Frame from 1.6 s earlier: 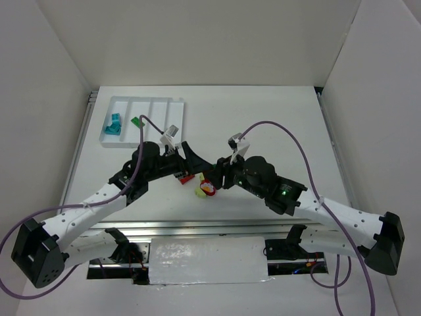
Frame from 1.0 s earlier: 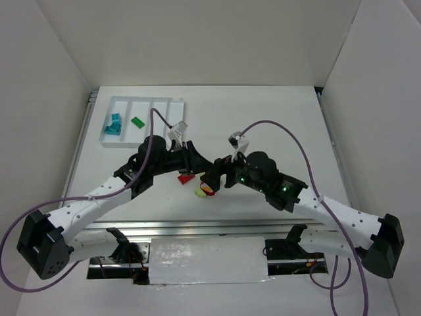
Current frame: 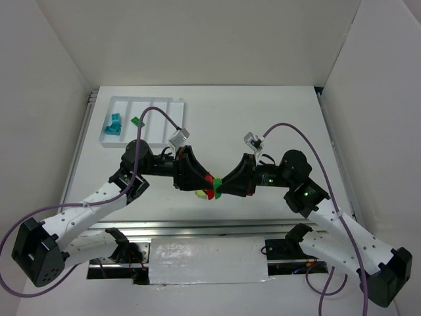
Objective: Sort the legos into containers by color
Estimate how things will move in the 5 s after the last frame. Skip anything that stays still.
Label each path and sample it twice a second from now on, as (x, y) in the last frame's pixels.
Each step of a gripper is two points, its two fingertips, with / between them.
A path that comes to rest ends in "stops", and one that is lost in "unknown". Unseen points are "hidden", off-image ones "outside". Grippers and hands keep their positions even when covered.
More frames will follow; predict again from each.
red sloped brick: (209, 186) (185, 160) (161, 133) (153, 120) (157, 118) hidden (157, 115) stops
green sloped brick: (218, 188) (226, 180) (235, 172) (239, 171) (237, 173) (230, 174) (229, 177) (230, 182) (230, 178) (227, 166) hidden
robot's left gripper: (214, 180)/(213, 186) (207, 171)/(207, 176) (155, 126)/(163, 123) (146, 117)/(153, 114) (144, 120)/(159, 114) (160, 126)/(178, 120) (213, 175)/(216, 188) (228, 181)/(227, 194) (231, 182)/(230, 188) (221, 163)/(222, 167) (143, 130)/(150, 126)
robot's right gripper: (216, 187)/(217, 184) (233, 179)/(235, 173) (236, 165)/(241, 164) (237, 170)/(241, 168) (234, 172)/(239, 171) (228, 173)/(232, 172) (228, 176)/(228, 172) (229, 181)/(228, 177) (227, 178)/(228, 173) (229, 170)/(237, 164) (239, 163)/(251, 164)

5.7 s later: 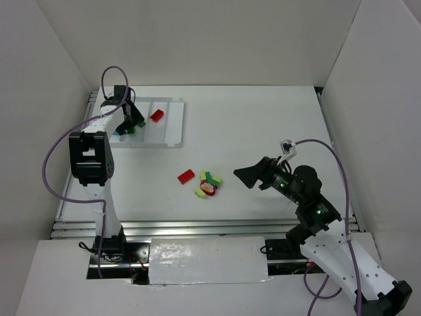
lime green brick: (203, 175) (203, 175) (203, 175) (203, 176) (203, 177) (203, 177) hidden (195, 180) hidden hidden hidden
robot's left gripper: (125, 133)/(139, 124) (136, 122)/(154, 113) (149, 162)/(168, 163) (149, 169)/(168, 172) (150, 169)/(168, 172) (150, 169)/(168, 172) (152, 168)/(170, 168) (179, 170)/(190, 167) (190, 178)/(200, 176) (196, 176)/(201, 175) (200, 180)/(203, 183)
robot's right gripper: (234, 170)/(247, 169) (220, 174)/(236, 176) (211, 176)/(229, 174) (201, 175)/(215, 172) (199, 175)/(211, 172) (201, 177)/(211, 174) (202, 169)/(212, 166) (194, 186)/(203, 179) (194, 184)/(203, 177) (193, 182)/(204, 174) (202, 184)/(214, 170)

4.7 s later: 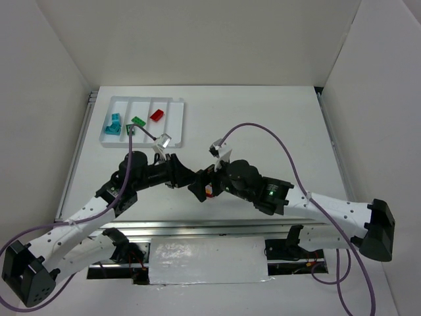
lime green brick: hidden (197, 192) (198, 191) (192, 183) (176, 159) (169, 126) (172, 118) (175, 122) stops
small green brick: hidden (203, 194) (204, 194) (210, 190) (224, 180) (231, 180) (230, 184) (227, 185) (222, 186) (219, 194) (218, 196)
robot's left gripper: (196, 176)/(201, 177) (201, 186)/(201, 191) (201, 189)/(200, 196) (201, 186)/(201, 192) (183, 152)/(190, 152) (163, 123)/(170, 121) (163, 114)/(175, 112) (159, 118)/(176, 114) (190, 154)/(202, 158) (211, 186)/(213, 198) (216, 192)/(217, 199)
robot's right gripper: (189, 185)/(207, 172) (206, 194)/(213, 178) (204, 198)/(204, 192) (215, 183)/(217, 177) (226, 174)/(229, 171) (230, 179)/(234, 176) (228, 185)/(232, 181) (226, 184)/(229, 181) (220, 185)/(222, 182) (219, 197)/(218, 191) (218, 198)/(217, 192)

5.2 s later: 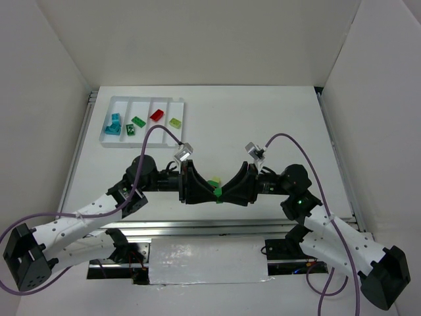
small green brick: (218, 196) (219, 193) (219, 191) (219, 190) (218, 188) (208, 165) hidden hidden (139, 132) hidden (139, 132)
robot's left gripper: (217, 192)/(218, 198) (217, 191)/(218, 196) (216, 187)/(218, 192) (216, 189)/(218, 194) (216, 188)/(217, 193) (202, 160)/(206, 164) (144, 122)/(152, 118) (130, 123)/(135, 119) (125, 132)/(139, 122) (152, 138)/(171, 131) (157, 172)/(177, 172)
robot's right gripper: (218, 197)/(217, 192) (220, 204)/(216, 189) (217, 200)/(216, 185) (217, 194)/(217, 186) (216, 197)/(217, 183) (216, 197)/(219, 183) (218, 197)/(225, 186) (219, 202)/(225, 190) (218, 203)/(225, 191) (214, 179)/(233, 178) (210, 175)/(231, 179)

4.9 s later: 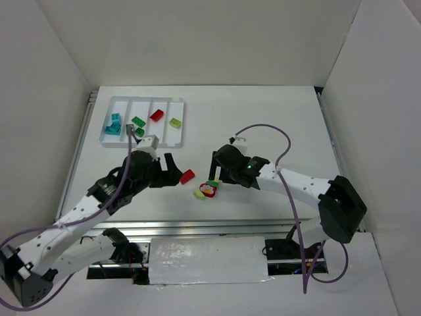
red rounded flower brick: (208, 190) (208, 191) (211, 192) (212, 186) (212, 178) (209, 178) (210, 176) (210, 177) (196, 162) (157, 125) (155, 121)
green and lime stacked brick: (214, 182) (214, 182) (215, 184) (216, 178) (216, 170) (212, 170) (212, 167) (215, 164) (211, 157) (208, 152) (208, 151)
robot's left gripper: (161, 174)/(181, 173) (155, 178)/(175, 180) (157, 180)/(177, 183) (159, 181)/(178, 184) (180, 178)/(196, 181) (198, 170)/(210, 173) (204, 173)/(213, 175) (205, 174)/(210, 176) (192, 160)/(198, 161) (146, 125)/(155, 121) (143, 121)/(152, 116)
robot's right gripper: (212, 175)/(234, 178) (208, 177)/(226, 181) (214, 180)/(222, 182) (216, 174)/(224, 176) (218, 158)/(225, 163) (211, 162)/(219, 166) (215, 158)/(222, 163) (209, 157)/(219, 162) (231, 156)/(231, 156) (233, 167)/(233, 167) (236, 170)/(236, 170)

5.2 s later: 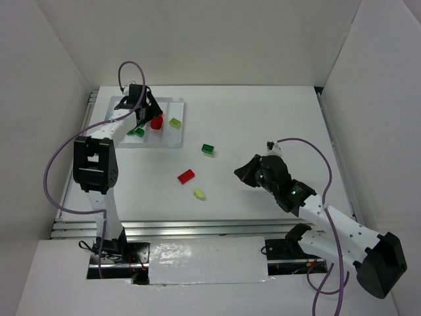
flat red rectangular brick: (186, 176) (186, 176) hidden hidden (181, 176) hidden (155, 129) (155, 134) stops
robot's left gripper: (140, 123)/(157, 114) (172, 136)/(193, 137) (176, 171)/(195, 176) (176, 175)/(191, 179) (177, 169)/(185, 171) (144, 123)/(151, 120) (146, 127)/(155, 123) (143, 135)/(160, 129) (135, 142)/(156, 134) (146, 159)/(165, 157) (151, 160)/(169, 159)
robot's right gripper: (236, 171)/(236, 171) (230, 174)/(237, 175) (229, 177)/(239, 178) (230, 179)/(240, 180) (230, 179)/(240, 180) (230, 180)/(240, 181) (229, 181)/(240, 181) (221, 176)/(236, 176) (206, 151)/(221, 146) (207, 156)/(219, 148) (204, 154)/(209, 149)

